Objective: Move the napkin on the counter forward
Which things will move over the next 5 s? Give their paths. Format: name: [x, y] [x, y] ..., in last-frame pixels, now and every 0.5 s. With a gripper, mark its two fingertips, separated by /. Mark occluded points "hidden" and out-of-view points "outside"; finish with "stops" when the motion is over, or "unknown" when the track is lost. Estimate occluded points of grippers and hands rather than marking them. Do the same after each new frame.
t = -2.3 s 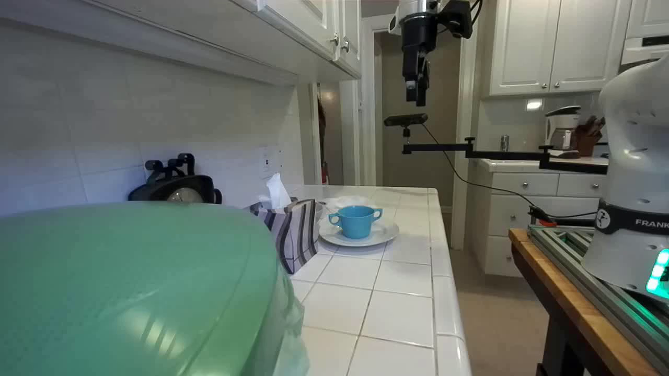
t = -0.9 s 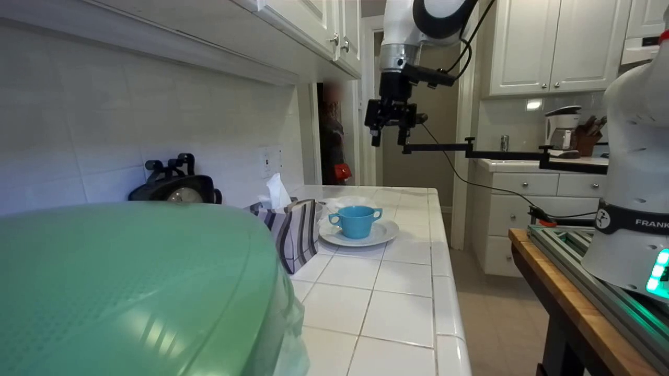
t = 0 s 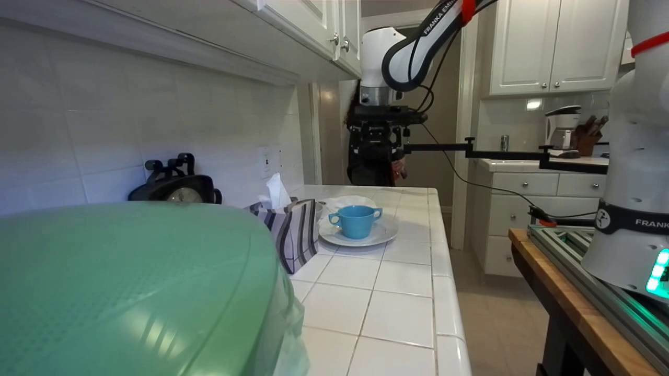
gripper: [388, 159]/[360, 160] [387, 162]/[359, 163] [373, 183]/[347, 182] [364, 188]/[342, 186] [365, 191]/[344, 190] [362, 196]/[343, 195] [361, 201]/[342, 200] [361, 202]/[342, 201] [356, 204]/[342, 203] [350, 203]/[348, 203] [348, 191]/[347, 191]

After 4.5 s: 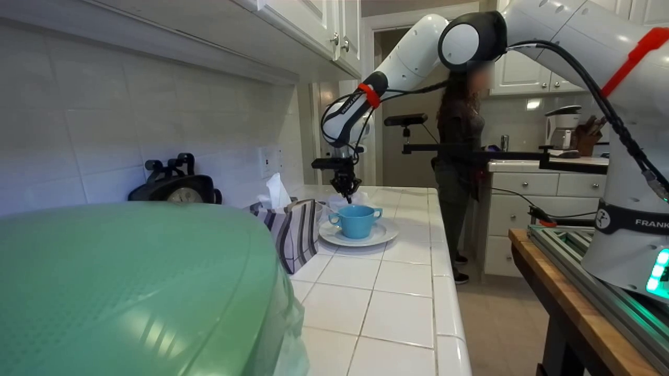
white paper napkin: [347, 202] [345, 195] [344, 188] [347, 186] [361, 191] [374, 195] [385, 196] [377, 203] [377, 208] [380, 212] [382, 213]
gripper: [349, 203]/[348, 203] [347, 190]/[347, 190] [343, 180]/[343, 180] [346, 173]/[346, 173] [362, 176]/[362, 176] [372, 186]/[371, 186] [381, 188]/[381, 188] [374, 195]/[374, 195] [374, 202]/[374, 202] [379, 209]/[378, 209] [382, 206]/[375, 205]

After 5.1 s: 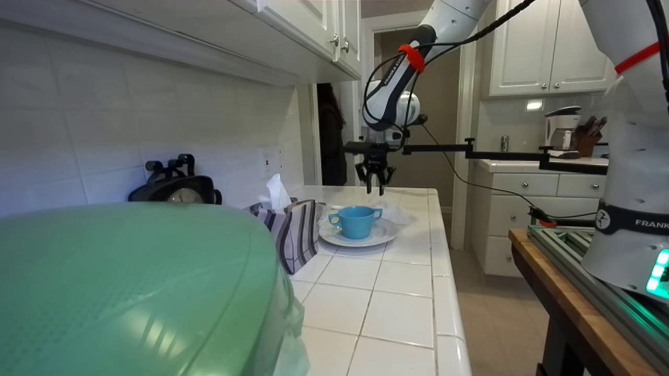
gripper: [381, 195]/[370, 193] [384, 181]/[359, 182] [386, 188]/[362, 192] [383, 193]/[358, 196] [389, 203]/[366, 208] [390, 205]/[370, 210] [391, 212]/[373, 218] [388, 212]/[374, 217] [382, 214]/[378, 215] [380, 216]/[380, 216] [383, 208]/[375, 211]

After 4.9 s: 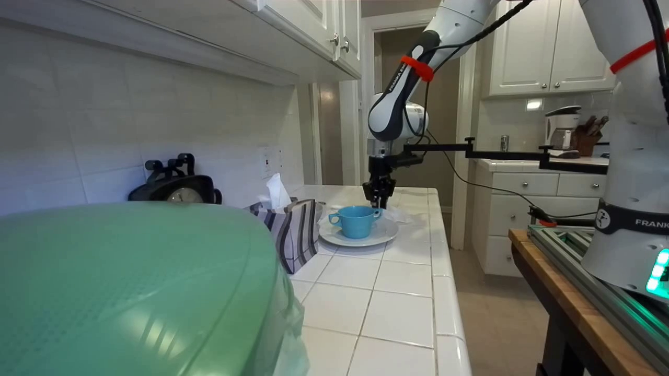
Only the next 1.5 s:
gripper: [383, 210]/[376, 212] [389, 191]/[374, 195] [394, 172]/[380, 177] [381, 149]/[369, 153]

